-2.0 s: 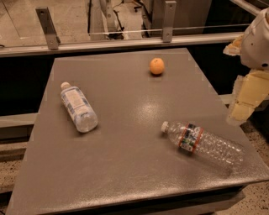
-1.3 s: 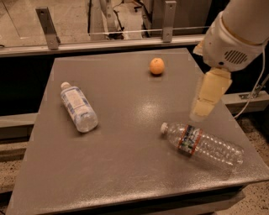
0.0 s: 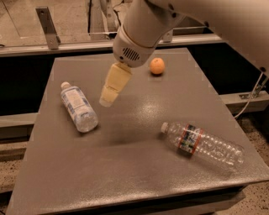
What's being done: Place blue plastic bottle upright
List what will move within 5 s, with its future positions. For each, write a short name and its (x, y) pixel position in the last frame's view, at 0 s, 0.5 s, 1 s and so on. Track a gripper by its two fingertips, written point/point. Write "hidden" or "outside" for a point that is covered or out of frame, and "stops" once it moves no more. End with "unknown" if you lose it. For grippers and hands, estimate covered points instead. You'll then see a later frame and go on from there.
plastic bottle with blue and white label: (79, 107) (79, 107) (79, 107) (79, 107) (79, 107) (79, 107) (82, 102) (86, 93) (90, 84) (99, 76) (107, 68)
robot gripper with yellow fingers: (105, 104)/(119, 55) (82, 102)/(109, 61) (60, 100)/(100, 67) (46, 102)/(96, 74) (47, 110)/(100, 82) (51, 114)/(96, 87) (57, 108)/(95, 84) (65, 96)/(94, 76) (73, 84)/(92, 68) (79, 75)/(96, 59) (85, 65)/(99, 50)

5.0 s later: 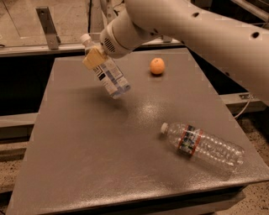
plastic bottle with blue and white label: (107, 68) (108, 56) (117, 52) (118, 54) (128, 58) (141, 63) (150, 65) (157, 69) (160, 72) stops
robot gripper with yellow fingers: (85, 65)/(99, 50) (89, 52)/(99, 38) (100, 47)/(108, 35) (101, 50)/(108, 37) (112, 55)/(119, 41) (127, 61)/(135, 44) (138, 65)/(145, 47) (148, 69)/(154, 51) (153, 72)/(158, 54) (154, 73)/(160, 55) (154, 74)/(160, 56)

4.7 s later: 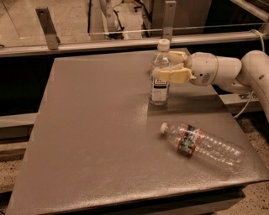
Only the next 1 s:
robot gripper with yellow fingers: (154, 74)/(160, 56) (155, 77)/(159, 54) (160, 86)/(158, 50)

